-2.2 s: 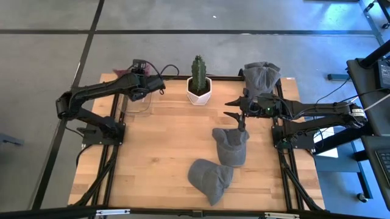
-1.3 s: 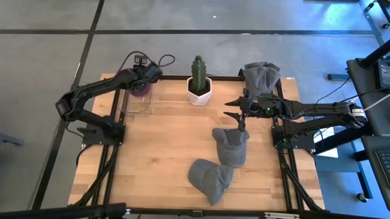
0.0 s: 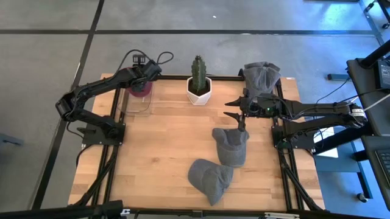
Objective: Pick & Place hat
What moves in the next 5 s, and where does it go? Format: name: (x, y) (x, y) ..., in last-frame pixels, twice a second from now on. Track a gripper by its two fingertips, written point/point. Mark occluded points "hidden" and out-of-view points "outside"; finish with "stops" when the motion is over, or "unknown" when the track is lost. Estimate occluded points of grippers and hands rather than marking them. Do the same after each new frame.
grey baseball cap: (231, 145) (231, 145) (231, 145) (231, 145) (231, 145) (231, 145) (231, 145) (231, 145) (230, 144) (230, 142) (229, 137)
robot's left gripper: (139, 67)/(139, 70) (140, 68)/(140, 70) (137, 64)/(136, 70) (146, 62)/(149, 68) (177, 100)/(180, 105) (192, 117)/(194, 123) stops
robot's right gripper: (223, 112)/(225, 105) (223, 112)/(225, 105) (223, 112)/(225, 105) (223, 115)/(224, 108) (234, 129)/(236, 123) (230, 135)/(230, 129) (227, 136)/(228, 127) (227, 136)/(228, 128) (228, 134)/(228, 130) (228, 133)/(229, 132) (228, 126)/(229, 125)

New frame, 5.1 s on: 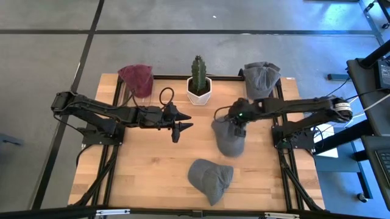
grey baseball cap: (229, 136) (239, 96) (253, 84) (260, 87) (261, 89) stops
robot's left gripper: (191, 118)/(193, 124) (192, 118)/(193, 124) (192, 118)/(193, 124) (192, 118)/(193, 124) (191, 118)/(193, 124) (191, 118)/(193, 124) (191, 118)/(193, 124) (191, 118)/(193, 124) (191, 118)/(193, 124) (192, 128)/(192, 134) (192, 129)/(191, 139)
robot's right gripper: (231, 122)/(231, 120) (245, 89)/(245, 89) (262, 76)/(262, 76) (266, 79)/(266, 79) (258, 86)/(258, 86) (262, 85)/(262, 85) (264, 82)/(264, 80) (262, 80)/(264, 73) (256, 74)/(262, 65) (226, 110)/(229, 101) (223, 136)/(225, 128)

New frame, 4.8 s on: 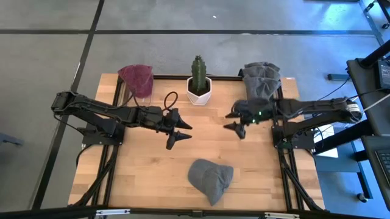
grey baseball cap: (211, 180) (211, 180) (211, 180) (211, 180) (211, 180) (211, 180) (210, 181) (216, 185) (241, 164) (241, 158) (242, 150)
robot's left gripper: (192, 129)/(192, 137) (189, 137)/(189, 145) (190, 151)/(190, 160) (190, 153)/(190, 162) (189, 157)/(188, 166) (189, 157)/(188, 166) (189, 156)/(189, 165) (189, 155)/(189, 164) (190, 152)/(191, 160) stops
robot's right gripper: (223, 125)/(226, 116) (226, 148)/(228, 141) (237, 177)/(239, 171) (225, 196)/(230, 192) (220, 193)/(226, 191) (220, 190)/(224, 188) (221, 192)/(222, 192) (225, 189)/(225, 188) (240, 157)/(240, 156) (258, 152)/(258, 151) (256, 153)/(256, 152)

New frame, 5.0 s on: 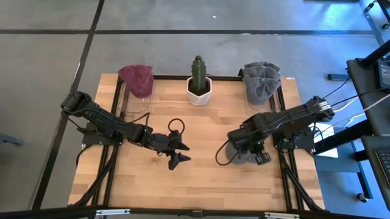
grey baseball cap: (243, 150) (232, 134) (227, 112) (238, 100) (249, 89) (252, 84) (249, 87) (255, 89) (263, 87) (265, 92) (265, 95)
robot's left gripper: (190, 150)/(191, 159) (192, 144)/(193, 153) (194, 132)/(195, 141) (196, 122)/(198, 132) (196, 115)/(199, 123) (196, 113)/(199, 121) (196, 113)/(199, 121) (196, 113)/(199, 121) (195, 110)/(199, 118) stops
robot's right gripper: (255, 151)/(254, 151) (240, 128)/(240, 127) (237, 103)/(236, 102) (247, 86)/(247, 85) (260, 73)/(260, 72) (264, 73)/(264, 72) (263, 76)/(264, 75) (270, 77)/(271, 77) (283, 72)/(284, 72) (283, 81)/(284, 80) (279, 87)/(280, 86)

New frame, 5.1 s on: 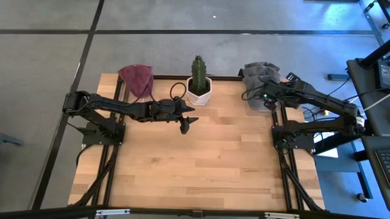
robot's left gripper: (195, 110)/(199, 118) (195, 110)/(199, 118) (195, 110)/(198, 118) (195, 109)/(198, 117) (192, 105)/(196, 113) (182, 96)/(185, 104) (162, 97)/(164, 104) (151, 102)/(150, 110) (151, 107)/(151, 114) (153, 109)/(153, 117) (154, 111)/(155, 118)
robot's right gripper: (278, 88)/(279, 87) (264, 96)/(265, 95) (265, 93)/(267, 89) (266, 91)/(269, 84) (270, 89)/(276, 83) (246, 101)/(250, 95) (246, 118)/(246, 110) (250, 123)/(249, 116) (248, 127)/(246, 120) (246, 128)/(244, 121) (244, 128)/(243, 121)

